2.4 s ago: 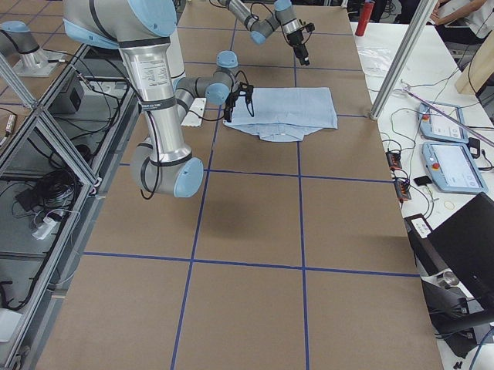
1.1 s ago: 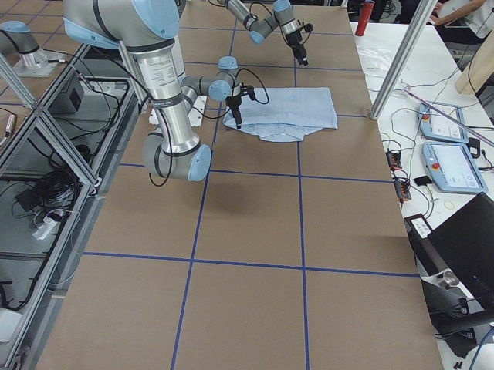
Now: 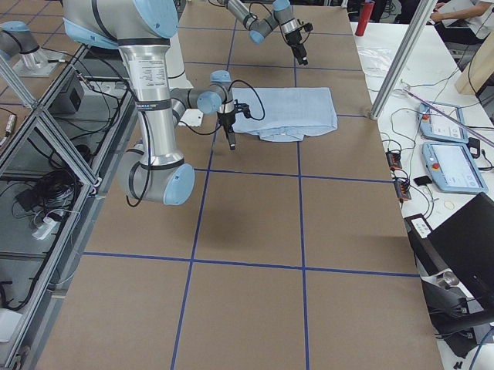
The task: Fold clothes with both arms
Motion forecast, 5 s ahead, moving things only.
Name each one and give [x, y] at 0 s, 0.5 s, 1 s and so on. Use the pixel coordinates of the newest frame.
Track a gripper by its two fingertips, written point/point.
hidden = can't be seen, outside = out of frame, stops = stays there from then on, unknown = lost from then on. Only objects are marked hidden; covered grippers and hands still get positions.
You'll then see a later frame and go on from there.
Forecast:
robot's left gripper: [302, 65]/[306, 66] [302, 64]/[306, 65] [301, 63]/[305, 64] [300, 62]/[304, 62] [300, 62]/[304, 62] [300, 62]/[304, 62] [300, 62]/[303, 62] [299, 61]/[303, 61] [298, 62]/[302, 62] [276, 65]/[280, 64] [247, 75]/[254, 75]
robot's right gripper: [229, 140]/[233, 150] [230, 129]/[231, 139] [232, 112]/[222, 122] [238, 114]/[222, 122] [240, 117]/[224, 123] [238, 118]/[223, 124] [235, 118]/[221, 124] [230, 122]/[225, 124] [228, 122]/[228, 122] stops

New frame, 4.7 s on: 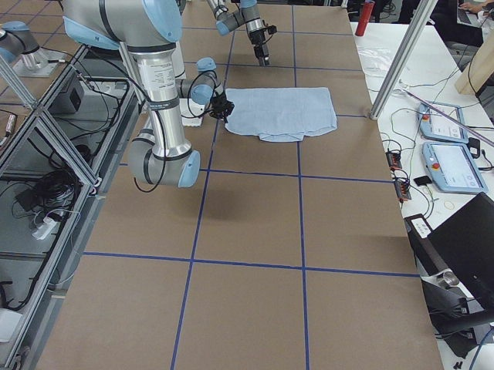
light blue shirt: [281, 113] [280, 113] [279, 113] [279, 113] [279, 113] [275, 112] [268, 112] [263, 111] [270, 113] [277, 114] [284, 115]
robot's left gripper: [262, 67]/[267, 67] [236, 81]/[243, 82] [226, 88]/[232, 89] [226, 90]/[231, 91] [228, 91]/[230, 91] [229, 90]/[229, 90] [221, 85]/[221, 85] [219, 71]/[219, 71] [243, 66]/[243, 66] [274, 69]/[274, 69] [295, 80]/[295, 80]
robot's right gripper: [226, 123]/[226, 123] [225, 121]/[225, 121] [225, 121]/[225, 121] [225, 121]/[225, 121] [225, 121]/[225, 121] [225, 121]/[225, 121] [215, 112]/[215, 112] [216, 105]/[216, 105] [241, 101]/[241, 101] [273, 105]/[273, 105] [297, 114]/[297, 114]

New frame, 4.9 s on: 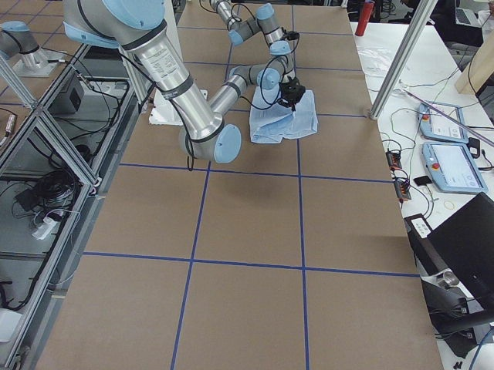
light blue shirt: [283, 115] [287, 116] [290, 117] [292, 116] [292, 114] stops
robot's left gripper: [291, 77]/[291, 77] [305, 86]/[305, 86] [310, 87]/[310, 87] [315, 85]/[317, 86] [318, 74]/[323, 76] [313, 47]/[313, 50] [308, 15]/[304, 21] outside/[302, 2] outside outside outside/[294, 1]
robot's right gripper: [293, 111]/[293, 111] [305, 117]/[305, 118] [310, 121]/[310, 121] [318, 119]/[310, 124] [325, 129]/[311, 140] [326, 158]/[316, 174] [320, 200]/[319, 222] [316, 220]/[319, 245] [314, 219]/[317, 244] [312, 223]/[316, 248] [312, 218]/[316, 243]

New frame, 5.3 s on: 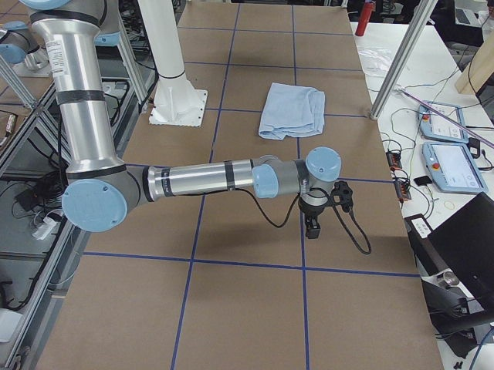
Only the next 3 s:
robot's right gripper: [304, 211]/[309, 236] [290, 210]/[295, 235] [285, 216]/[289, 241] stops

